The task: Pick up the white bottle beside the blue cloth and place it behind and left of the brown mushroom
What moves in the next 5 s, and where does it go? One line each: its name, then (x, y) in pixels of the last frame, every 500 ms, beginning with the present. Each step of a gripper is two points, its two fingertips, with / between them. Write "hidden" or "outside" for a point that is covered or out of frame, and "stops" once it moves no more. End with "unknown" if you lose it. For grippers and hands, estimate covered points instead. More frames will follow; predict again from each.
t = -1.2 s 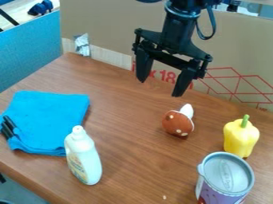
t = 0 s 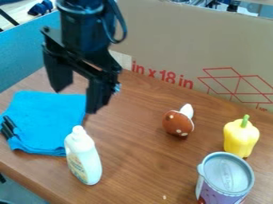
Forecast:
white detergent bottle: (83, 157) (83, 157) (83, 157) (83, 156) (81, 156) (102, 135) (131, 102) (143, 86) (148, 84) (148, 91) (149, 92)
black robot gripper: (59, 91)/(91, 112) (57, 103)/(87, 123) (55, 115)/(83, 134) (60, 125)/(82, 140) (68, 133)/(81, 141) (88, 112)/(99, 118) (117, 81)/(128, 85) (135, 66)/(146, 70) (142, 65)/(154, 69) (142, 71)/(156, 75) (139, 71)/(163, 77)

